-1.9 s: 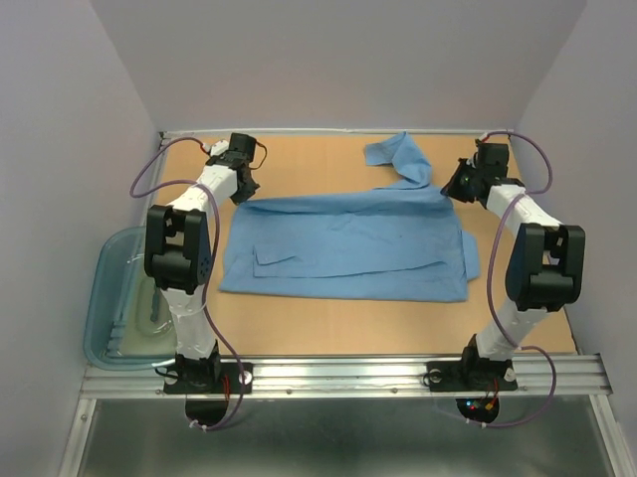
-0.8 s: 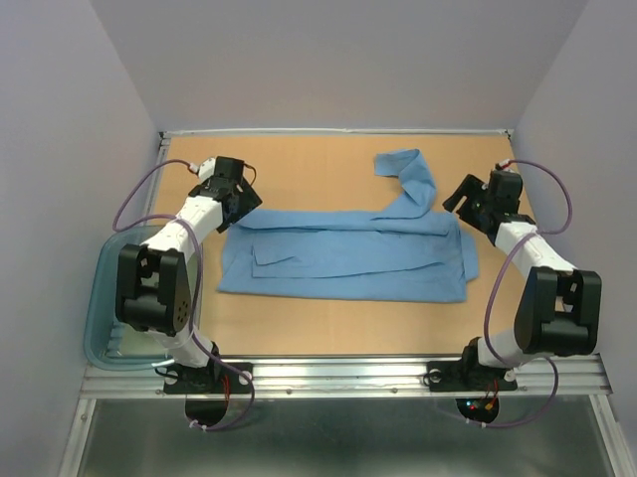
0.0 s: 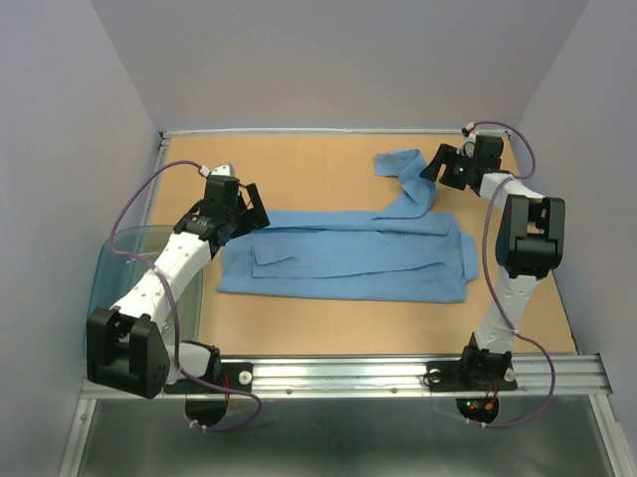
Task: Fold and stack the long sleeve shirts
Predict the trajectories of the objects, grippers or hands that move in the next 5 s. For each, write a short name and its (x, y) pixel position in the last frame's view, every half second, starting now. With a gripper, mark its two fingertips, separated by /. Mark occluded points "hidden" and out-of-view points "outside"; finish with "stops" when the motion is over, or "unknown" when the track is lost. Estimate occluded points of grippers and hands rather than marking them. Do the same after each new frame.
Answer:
robot's left gripper: (234, 229)/(265, 219) (235, 234)/(265, 224) (238, 235)/(267, 224) (255, 239)/(285, 229) (260, 242)/(289, 233) (260, 250)/(290, 241) stops
robot's right gripper: (421, 174)/(439, 180) (423, 180)/(423, 180) (395, 205)/(395, 205) (388, 252)/(406, 254) (391, 199)/(409, 201) (391, 222)/(407, 229) (393, 229)/(408, 236) (395, 215)/(406, 219) (392, 218)/(401, 221) (384, 217)/(389, 219) (382, 214)/(387, 215)

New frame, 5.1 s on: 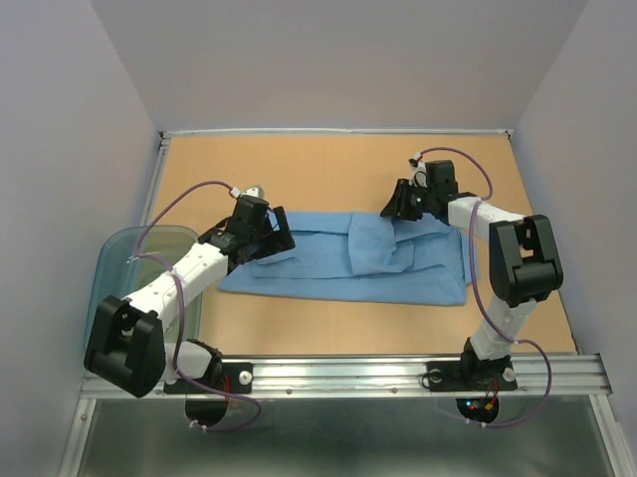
robot's left gripper: (263, 251)/(293, 242) (263, 251)/(293, 242) (262, 250)/(291, 241) (256, 245)/(286, 235) (258, 229)/(288, 219) (258, 224)/(289, 214) (254, 215)/(286, 206) (248, 204)/(278, 195) (245, 210)/(273, 199) (246, 211)/(273, 200) (241, 217)/(266, 204)
robot's right gripper: (380, 214)/(387, 215) (379, 210)/(379, 210) (357, 227)/(357, 227) (362, 268)/(362, 268) (373, 285)/(373, 285) (378, 286)/(378, 286) (366, 238)/(385, 236) (448, 219)/(460, 230) (438, 233)/(445, 243) (436, 236)/(440, 241) (448, 240)/(448, 240)

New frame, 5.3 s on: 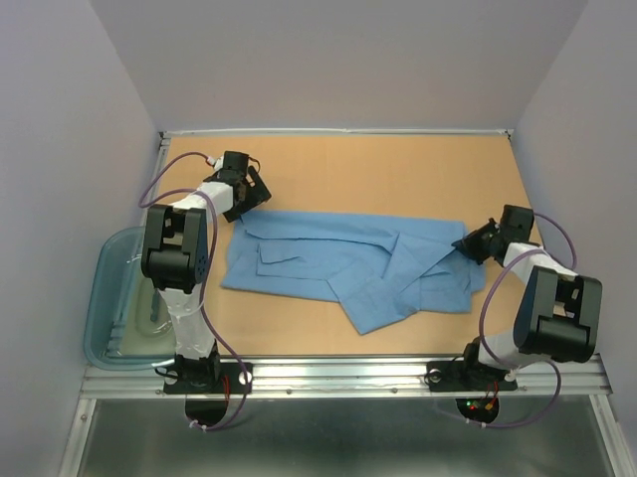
robot's left gripper: (240, 215)/(264, 201) (238, 207)/(264, 192) (308, 252)/(334, 263) (340, 262)/(360, 280) (343, 270)/(358, 284) (346, 271)/(360, 283) (339, 265)/(359, 275) (329, 274)/(349, 279) (325, 283)/(344, 288) (332, 284)/(335, 285) (336, 275)/(336, 275)
robot's right gripper: (456, 245)/(456, 245) (457, 228)/(470, 244) (420, 229)/(441, 243) (422, 229)/(446, 243) stops

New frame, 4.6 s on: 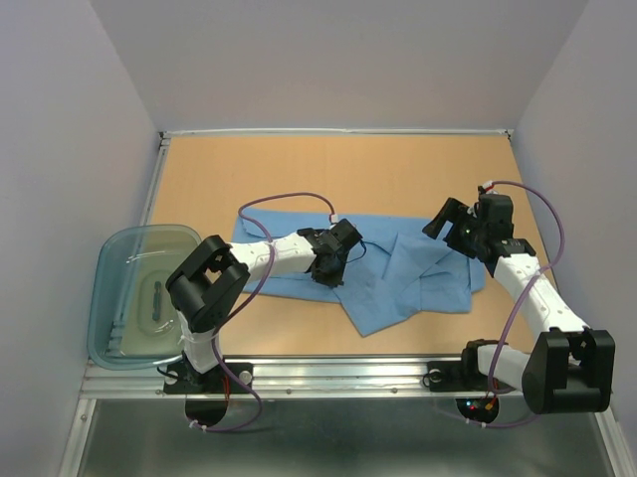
blue long sleeve shirt: (354, 263) (354, 260) (356, 254) (357, 252) (355, 262) (356, 269) (356, 269) (356, 269) (358, 258) (358, 245) (358, 242)
robot's left gripper: (333, 285)/(333, 285) (346, 248)/(346, 248) (347, 173)/(347, 173) (396, 147)/(396, 147) (386, 286)/(371, 319) (358, 255)/(378, 282) (339, 276)/(365, 282) (342, 291)/(364, 297) (342, 269)/(363, 274) (341, 236)/(367, 243) (339, 288)/(361, 296)
robot's right gripper: (423, 230)/(447, 242) (423, 230)/(448, 242) (424, 228)/(448, 241) (435, 217)/(460, 229) (463, 208)/(491, 224) (418, 246)/(445, 254) (396, 255)/(424, 264) (399, 249)/(425, 259) (411, 246)/(432, 258) (415, 211)/(437, 225) (419, 224)/(442, 237)

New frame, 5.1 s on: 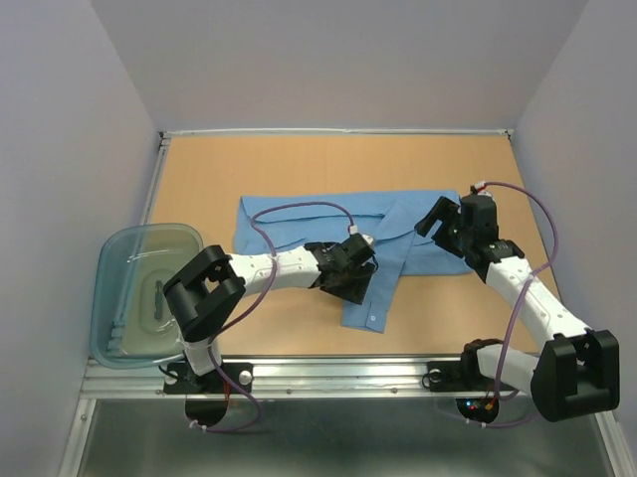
blue long sleeve shirt: (358, 242) (358, 242) (357, 240) (357, 231) (358, 220) (358, 226) (358, 233) stops
robot's left gripper: (340, 293)/(361, 301) (347, 299)/(353, 301) (341, 282)/(341, 282) (325, 186)/(325, 186) (296, 112)/(296, 112) (360, 142)/(360, 142) (389, 174)/(389, 174) (346, 171)/(346, 171) (329, 183)/(329, 183) (318, 193)/(318, 193) (364, 248)/(365, 250)
robot's right gripper: (419, 225)/(442, 239) (418, 229)/(442, 242) (423, 224)/(446, 238) (434, 218)/(458, 232) (432, 219)/(456, 233) (442, 213)/(466, 228) (446, 213)/(470, 228) (428, 208)/(452, 221) (419, 208)/(442, 219) (414, 209)/(436, 218) (429, 196)/(451, 208)

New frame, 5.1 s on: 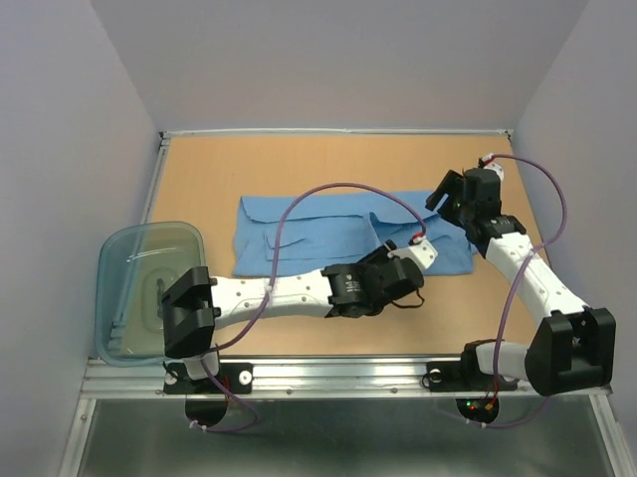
robot's left gripper: (372, 257)/(381, 267) (364, 267)/(393, 290) (322, 245)/(355, 255) (282, 235)/(315, 235) (293, 231)/(325, 234) (283, 228)/(316, 224) (298, 250)/(329, 247) (307, 262)/(338, 260) (307, 260)/(338, 253) (306, 248)/(329, 231) (316, 262)/(340, 246)
robot's right gripper: (431, 199)/(454, 211) (436, 204)/(458, 217) (410, 235)/(432, 242) (381, 281)/(405, 283) (387, 279)/(387, 279) (354, 223)/(354, 223) (385, 274)/(406, 284) (382, 272)/(405, 279) (363, 250)/(363, 250) (353, 216)/(353, 216) (377, 268)/(378, 269)

